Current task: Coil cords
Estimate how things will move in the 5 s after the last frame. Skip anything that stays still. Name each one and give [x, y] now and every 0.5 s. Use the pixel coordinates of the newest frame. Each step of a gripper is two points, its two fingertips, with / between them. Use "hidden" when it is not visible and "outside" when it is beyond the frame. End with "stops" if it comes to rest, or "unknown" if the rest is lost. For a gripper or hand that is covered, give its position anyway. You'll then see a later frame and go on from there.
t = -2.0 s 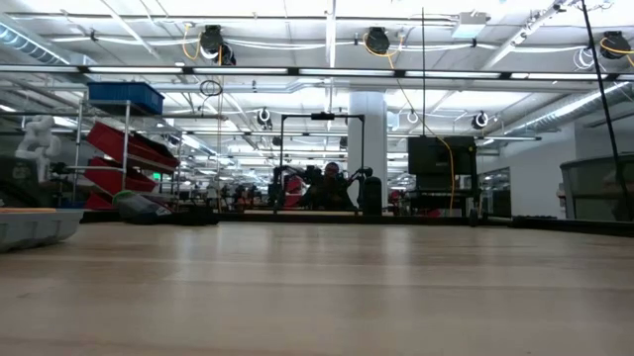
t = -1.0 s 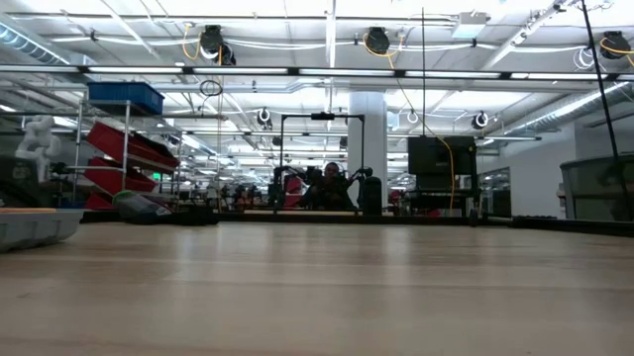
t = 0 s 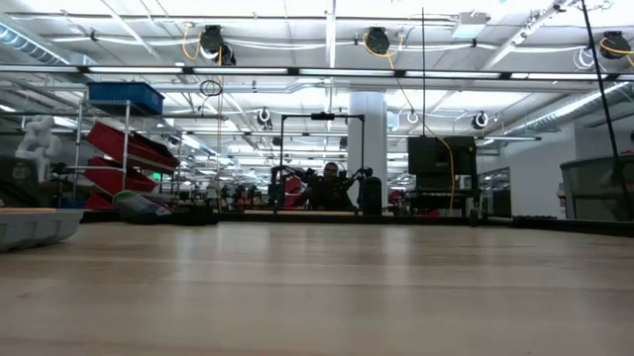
black spool with white cord: hidden hidden hidden hidden hidden hidden hidden hidden hidden [333, 104] [322, 155]
right gripper: outside outside outside outside outside outside outside outside outside [325, 74]/[329, 81] [311, 129]/[315, 136]

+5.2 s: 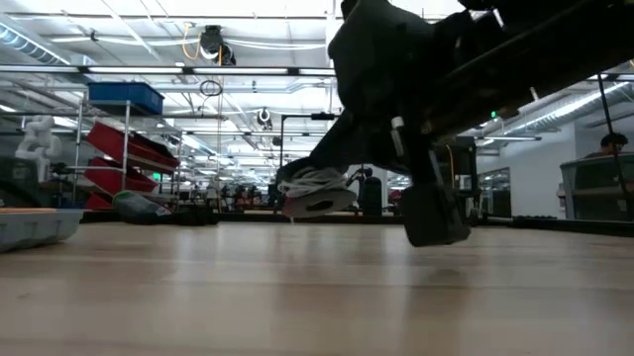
black spool with white cord: [314, 189] [306, 207] [304, 222] [307, 228] stops
left gripper: outside outside outside outside outside outside outside [356, 7]/[356, 11] [272, 35]/[272, 41] [225, 60]/[225, 66] [201, 85]/[201, 91]
right gripper: [301, 165]/[305, 172] [296, 181]/[298, 188] [303, 176]/[291, 200] [366, 110]/[371, 133] outside outside [571, 12]/[567, 15] [560, 49]/[557, 53] [547, 70]/[544, 74] [540, 76]/[538, 80] [536, 82]/[533, 87]

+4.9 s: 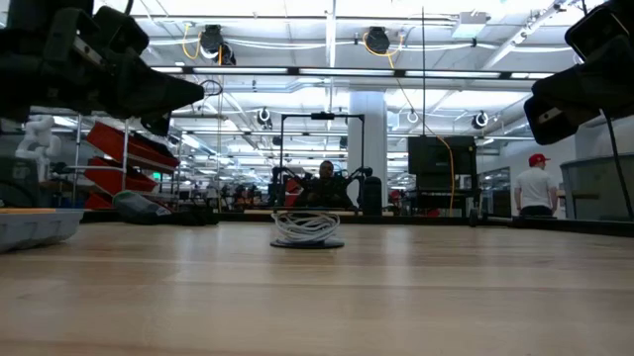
left gripper: [203, 89]/[203, 95] [190, 69]/[190, 75] [178, 49]/[178, 55] [166, 46]/[166, 52] [155, 53]/[155, 59] [152, 65]/[152, 71] stops
right gripper: [535, 85]/[532, 90] [538, 71]/[536, 76] [542, 57]/[540, 63] [542, 52]/[541, 58] [539, 52]/[538, 58] [534, 56]/[533, 62] [517, 67]/[516, 73] [506, 78]/[506, 83] stops

